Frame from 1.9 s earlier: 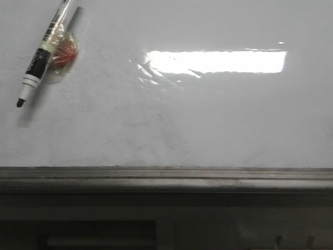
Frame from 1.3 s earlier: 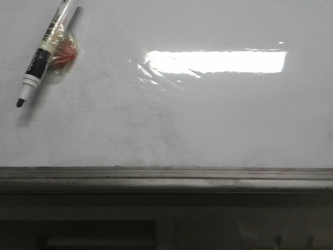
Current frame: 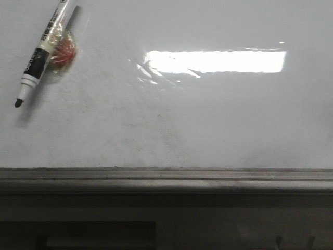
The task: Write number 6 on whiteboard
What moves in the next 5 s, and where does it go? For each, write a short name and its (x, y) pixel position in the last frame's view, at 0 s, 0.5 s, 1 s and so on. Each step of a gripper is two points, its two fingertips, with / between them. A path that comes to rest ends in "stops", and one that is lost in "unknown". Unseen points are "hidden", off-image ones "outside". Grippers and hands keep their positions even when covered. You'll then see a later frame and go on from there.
black-tipped white marker with taped red magnet: (51, 46) (51, 46) (51, 46) (53, 45) (32, 30) (112, 53) (164, 54) (171, 47) (199, 20) (218, 2) (231, 50)
left gripper: outside outside (6, 29)/(0, 35) (65, 58)/(29, 60) (40, 47)/(13, 52) (96, 89)/(73, 84) (146, 89)/(124, 82) (154, 82)/(133, 76) outside outside outside
right gripper: outside outside outside outside outside (287, 24)/(297, 0) (225, 42)/(233, 3) (204, 37)/(190, 13) outside outside (268, 48)/(255, 37)

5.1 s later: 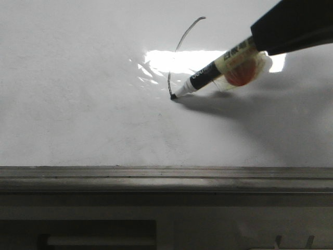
black-tipped white marker with taped red magnet: (234, 63) (247, 28) (235, 35) (210, 23) (200, 18) (188, 15) (137, 20) (66, 32) (78, 31) (76, 35) (75, 36)
left gripper: outside outside outside (187, 49)/(127, 44) (192, 54)/(145, 47) (188, 47)/(151, 40) (145, 46)/(113, 43) (81, 55)/(55, 57) (93, 54)/(68, 57) (93, 33)/(44, 46) outside
right gripper: (268, 48)/(255, 37) (285, 15)/(273, 5) (278, 21)/(267, 9) outside outside (258, 2)/(255, 0) (284, 12)/(279, 6) (329, 30)/(319, 16) (331, 27)/(318, 15) (332, 26)/(321, 7) outside

